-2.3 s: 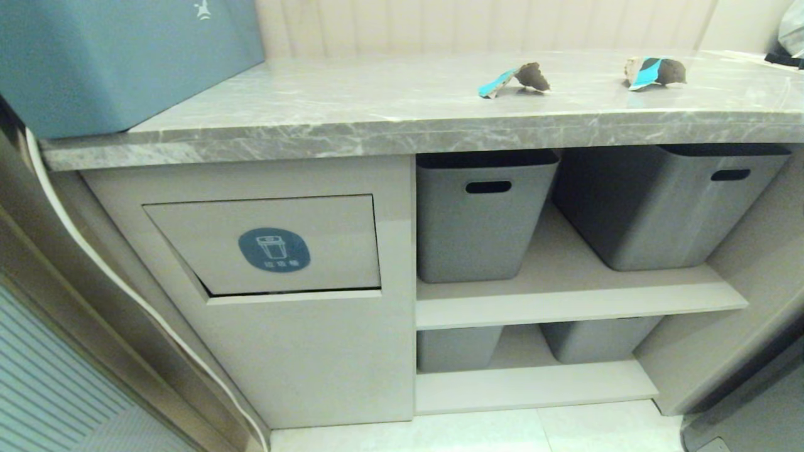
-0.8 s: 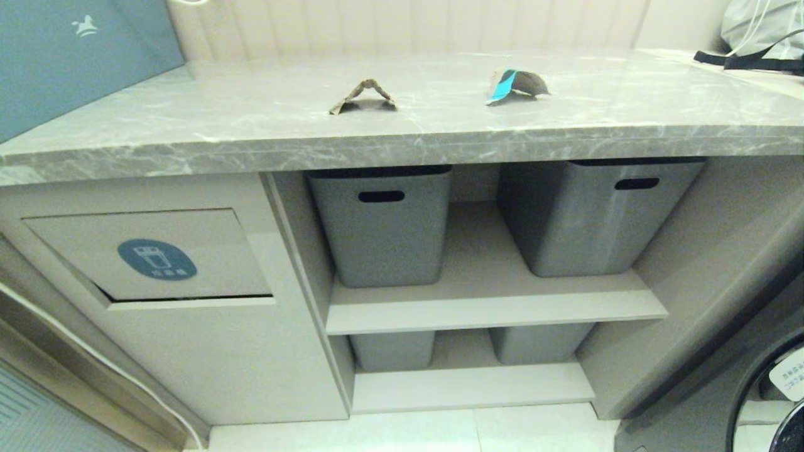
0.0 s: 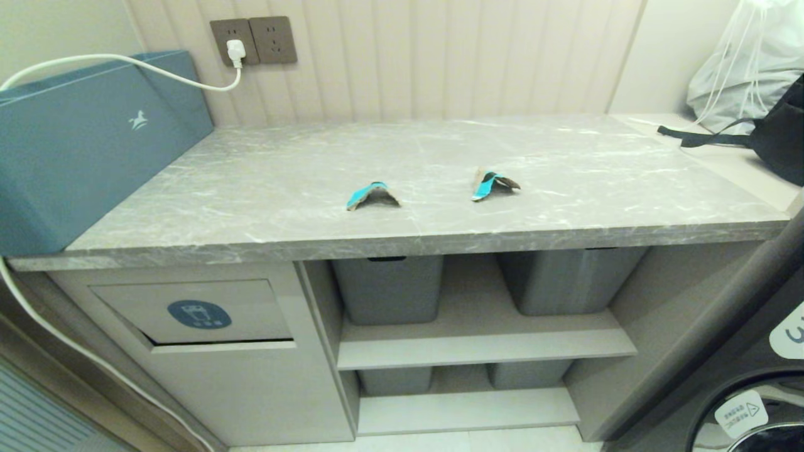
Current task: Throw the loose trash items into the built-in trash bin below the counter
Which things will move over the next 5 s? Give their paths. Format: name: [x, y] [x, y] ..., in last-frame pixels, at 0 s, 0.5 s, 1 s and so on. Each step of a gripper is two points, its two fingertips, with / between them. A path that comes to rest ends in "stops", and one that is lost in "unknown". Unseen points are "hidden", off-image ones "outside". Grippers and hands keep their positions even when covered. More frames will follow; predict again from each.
brown and teal cardboard scrap: [373, 196] [377, 232] [378, 251] [378, 252] [378, 252] [378, 252] [378, 252] [379, 250] [379, 247] [377, 242] [359, 242]
brown and teal cardboard scrap: [495, 185] [488, 222] [485, 241] stops
trash bin flap with blue label: [195, 311] [210, 334] [219, 346] stops
robot's left gripper: outside outside outside [125, 280]/[147, 283] [285, 207]/[327, 219] [325, 210]/[363, 245] [344, 215]/[383, 253] [347, 210]/[386, 245] [352, 215]/[390, 250] [354, 205]/[392, 238] [370, 218]/[377, 224]

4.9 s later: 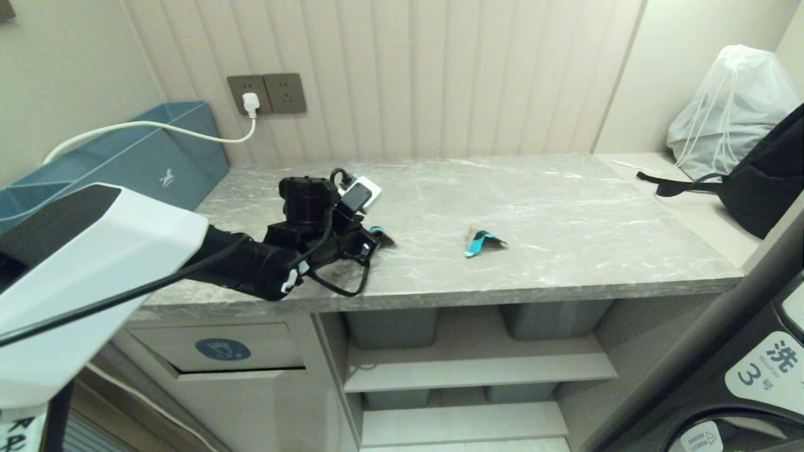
brown and teal cardboard scrap: [374, 239] [258, 265] [143, 291] [73, 330] [94, 393] [114, 389] [135, 354] [158, 330] [181, 306] [189, 294] [189, 284]
brown and teal cardboard scrap: [485, 242] [486, 234] [488, 226] [491, 207] [498, 166] [503, 140] [505, 133] stops
trash bin flap with blue label: [220, 347] [216, 342] [212, 337] [204, 326] [187, 300] [176, 285] [174, 279] [175, 274] [177, 270] [178, 266] [179, 262]
robot's left gripper: [366, 216]/[382, 230] [350, 177]/[352, 179] [199, 184]/[202, 183] [59, 361]/[60, 357] [93, 433]/[94, 429] [111, 386]/[111, 382] [134, 358]/[134, 355] [162, 321]/[161, 318] [177, 298]/[176, 296] [185, 293]/[185, 291] [186, 278]/[185, 276]

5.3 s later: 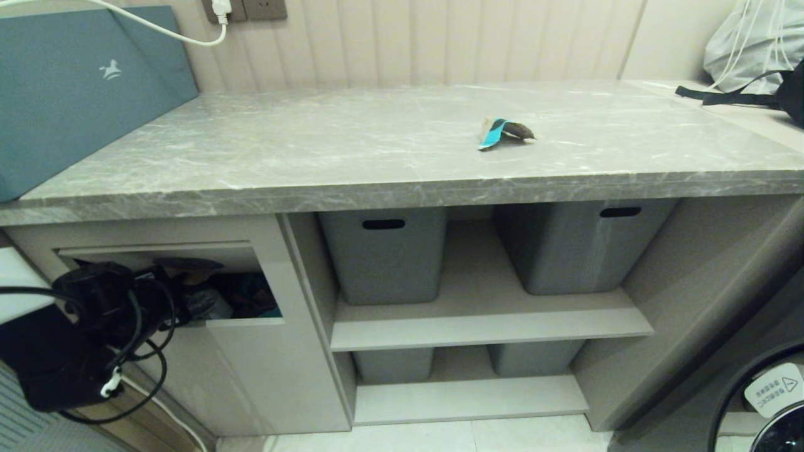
brown and teal cardboard scrap: [190, 277] [193, 274] [209, 275] [217, 287] [225, 299] [228, 295] [231, 297] hidden hidden hidden hidden
trash bin flap with blue label: [180, 260] [180, 259] [181, 254] [181, 254] [181, 255] [181, 253] [181, 253] [181, 250] [181, 252] [173, 278] [175, 275]
robot's left gripper: [187, 277]/[186, 275] [191, 274]/[190, 272] [204, 272]/[201, 266] [218, 288]/[202, 260] [228, 304]/[214, 266] [235, 298]/[211, 258] [237, 300]/[204, 263] [241, 290]/[203, 255] [243, 291]/[205, 257] [215, 329]/[181, 285] [153, 371]/[126, 305]

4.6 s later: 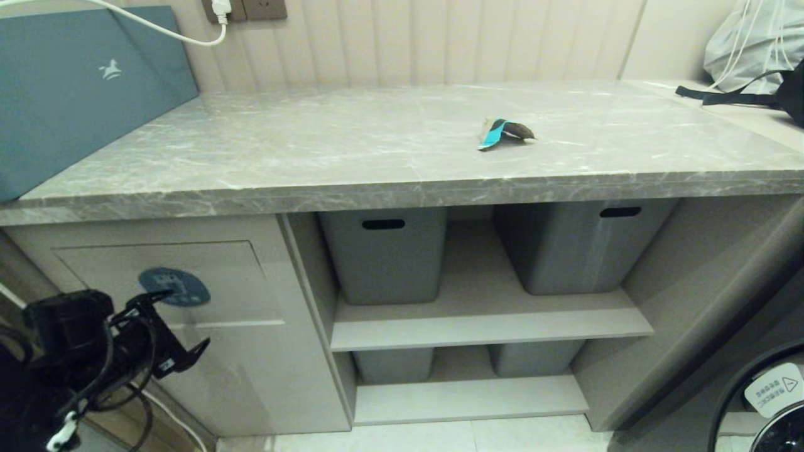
brown and teal cardboard scrap: [505, 133] [505, 133] [504, 134] [504, 136] [504, 136] [504, 136] [503, 141] [499, 165] [491, 206] [489, 219] [489, 221]
trash bin flap with blue label: [171, 285] [175, 275] [172, 283] [174, 281] [173, 282] [173, 282] [176, 286] [186, 300] [203, 325] [209, 333] [210, 334]
robot's left gripper: [206, 340]/[172, 292] [134, 378]/[114, 309] [60, 449]/[126, 437] outside outside outside outside outside outside outside [18, 402]/[21, 405]

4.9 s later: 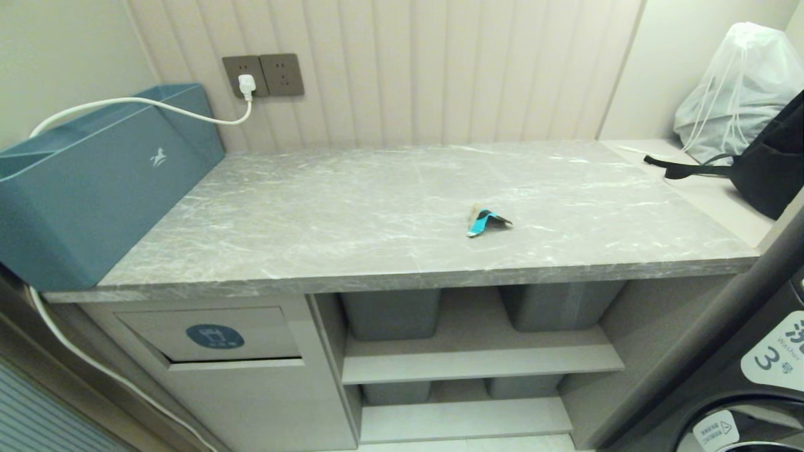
robot's left gripper: outside [212, 232]/[214, 233] [407, 219]/[409, 220] [437, 180]/[457, 186] [471, 185]/[505, 208] [471, 182]/[512, 212] [460, 188]/[501, 224] [450, 188]/[493, 223] [438, 187]/[483, 220] stops

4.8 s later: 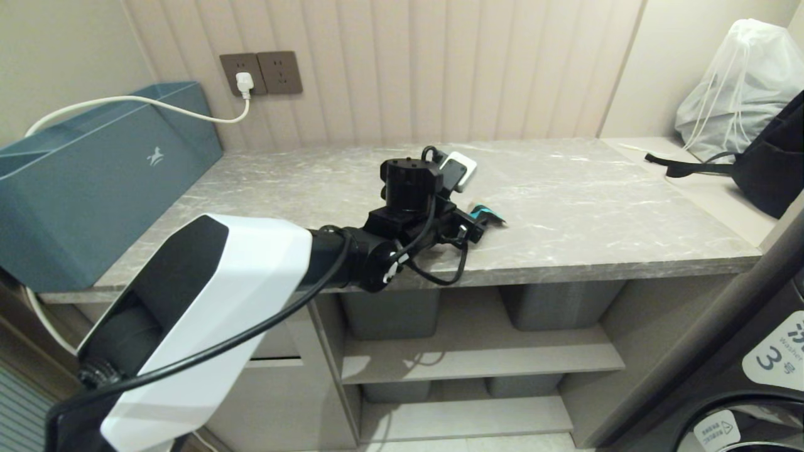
brown and teal cardboard scrap: [482, 217] [481, 217] [481, 217] [475, 213] [406, 168] [285, 89] [129, 55] [25, 261] [26, 429] [39, 443] [36, 398]
trash bin flap with blue label: [210, 334] [210, 334] [210, 334] [210, 334] [210, 334] [210, 334] [210, 334] [210, 334] [210, 334] [207, 332] [193, 310]
robot's left gripper: [444, 188]/[491, 218] [437, 184]/[485, 212] [438, 187]/[485, 214] [453, 198]/[478, 213] [466, 204]/[468, 204] [438, 124]/[440, 124] [120, 50]/[123, 50] outside outside outside [35, 435]/[36, 432]

